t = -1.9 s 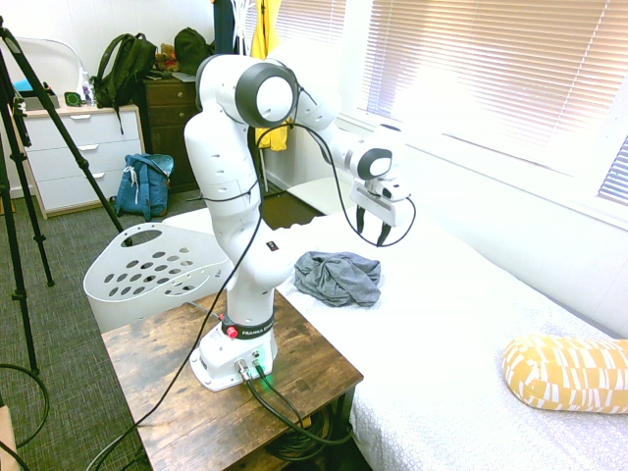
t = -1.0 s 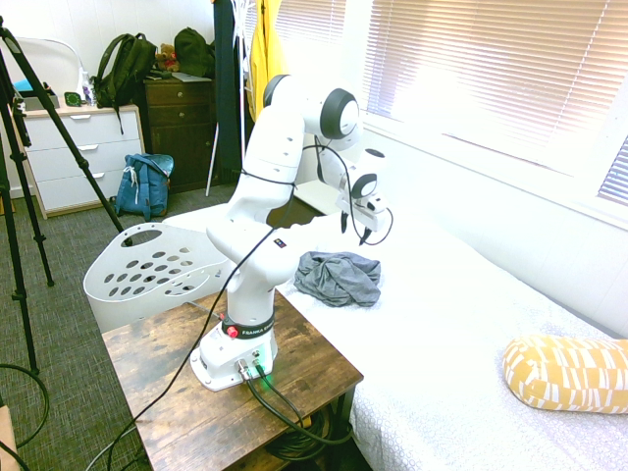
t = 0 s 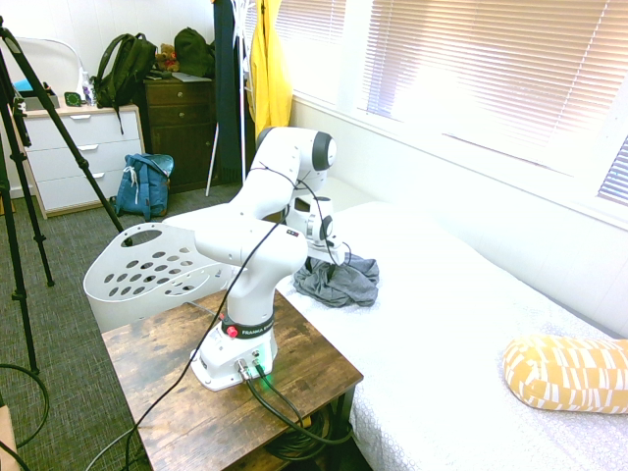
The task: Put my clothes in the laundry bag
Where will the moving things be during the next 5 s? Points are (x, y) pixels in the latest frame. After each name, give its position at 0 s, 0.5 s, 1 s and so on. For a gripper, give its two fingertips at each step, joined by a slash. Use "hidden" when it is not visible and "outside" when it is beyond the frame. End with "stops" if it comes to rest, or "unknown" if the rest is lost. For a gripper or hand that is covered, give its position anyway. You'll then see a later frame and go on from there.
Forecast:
grey shirt: (338, 280) (338, 280) (338, 280) (339, 281) (339, 280) (341, 258) (289, 199) (219, 171) (185, 188) (164, 234) (156, 257)
gripper: (329, 278)/(312, 272) (331, 284)/(315, 278) (331, 284)/(319, 280) (331, 282)/(325, 279) (332, 277)/(331, 276) (340, 228)/(339, 228) (296, 149)/(295, 148) (225, 119)/(223, 119) (196, 129)/(194, 129) (166, 183)/(164, 183) (157, 208)/(155, 208)

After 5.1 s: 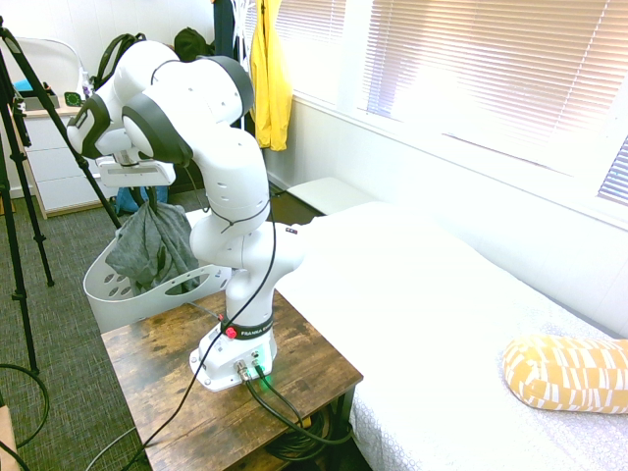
grey shirt: (155, 259) (190, 281) (190, 281) (190, 281) (190, 281) (190, 281) (190, 281) (190, 281) (191, 280) (193, 275) (188, 269)
gripper: (156, 210)/(154, 210) (163, 211)/(151, 211) (205, 203)/(185, 202) (245, 208)/(226, 204) (237, 235)/(220, 228) (230, 247)/(214, 243) (234, 248)/(218, 246) (231, 246)/(221, 244) (228, 244)/(225, 244) (227, 236)/(227, 236) (211, 211)/(211, 211)

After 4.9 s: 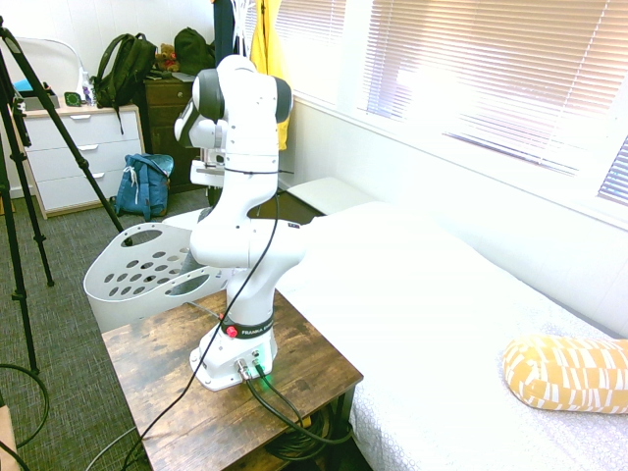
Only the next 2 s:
grey shirt: (192, 267) (176, 274) hidden hidden hidden
gripper: (220, 212)/(220, 212) (179, 224)/(179, 224) (185, 224)/(182, 223) (253, 210)/(244, 208) (333, 228)/(318, 223)

